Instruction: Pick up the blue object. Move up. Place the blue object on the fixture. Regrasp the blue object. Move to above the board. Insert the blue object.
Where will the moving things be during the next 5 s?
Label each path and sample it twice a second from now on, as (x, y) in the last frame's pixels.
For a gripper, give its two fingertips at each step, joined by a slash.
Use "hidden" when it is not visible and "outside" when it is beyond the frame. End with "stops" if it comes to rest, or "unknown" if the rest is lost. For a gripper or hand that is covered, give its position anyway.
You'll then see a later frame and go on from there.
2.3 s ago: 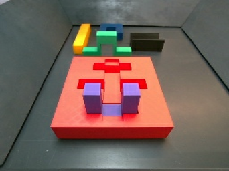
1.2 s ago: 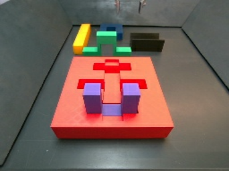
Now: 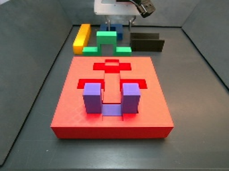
blue U-shaped block: (111, 32) (111, 32) (111, 32) (111, 32) (110, 31) (111, 30) (112, 30) (112, 26) (112, 20) (115, 17) (124, 9)
gripper: (129, 30)/(110, 30) (128, 33)/(110, 33) (128, 36)/(110, 36) (128, 38)/(109, 37) (122, 38)/(114, 37) (123, 35)/(115, 35) (124, 36)/(116, 36) (124, 28)/(116, 28) (124, 25)/(116, 25) (127, 24)/(118, 24) (137, 13)/(128, 12)

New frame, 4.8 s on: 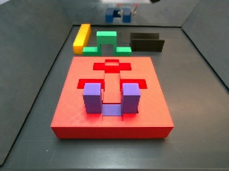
blue U-shaped block: (118, 15) (133, 0) (143, 2) (152, 5) (152, 17) (153, 30) (151, 31) (148, 32) (149, 34) (150, 35) (150, 36)
gripper: (132, 20)/(123, 20) (147, 2)/(137, 1) outside (169, 3)/(157, 5) (171, 24)/(160, 25) (171, 29)/(160, 30) (169, 30)/(158, 32) (166, 30)/(155, 32) (165, 33)/(155, 34) (167, 34)/(157, 35) (175, 32)/(151, 34)

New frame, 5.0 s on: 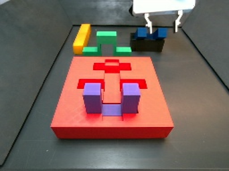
gripper: (175, 32)/(151, 34) (177, 19)/(153, 21) (183, 13)/(158, 12) (191, 13)/(165, 11) (190, 21)/(165, 19) (187, 24)/(163, 22) (179, 23)/(156, 21) (177, 25)/(153, 23) (176, 27)/(153, 25) (173, 35)/(150, 33) (172, 36)/(150, 35)

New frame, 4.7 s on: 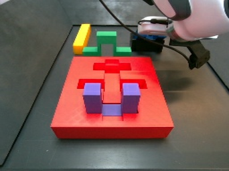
gripper: (173, 35)/(151, 34) (172, 36)/(150, 35) (165, 36)/(155, 35) (164, 36)/(154, 35) (164, 36)/(154, 35) (167, 29)/(157, 28) outside outside outside outside outside

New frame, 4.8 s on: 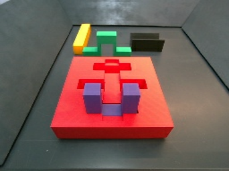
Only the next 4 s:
blue U-shaped block: hidden hidden (127, 19) (119, 36) (117, 46) (115, 49) (113, 49) (111, 52) (112, 61)
gripper: outside outside (153, 7)/(134, 8) (142, 33)/(126, 34) (139, 42)/(124, 43) (138, 44)/(123, 45) (135, 45)/(120, 45) (132, 49)/(118, 49) (132, 59)/(118, 59)

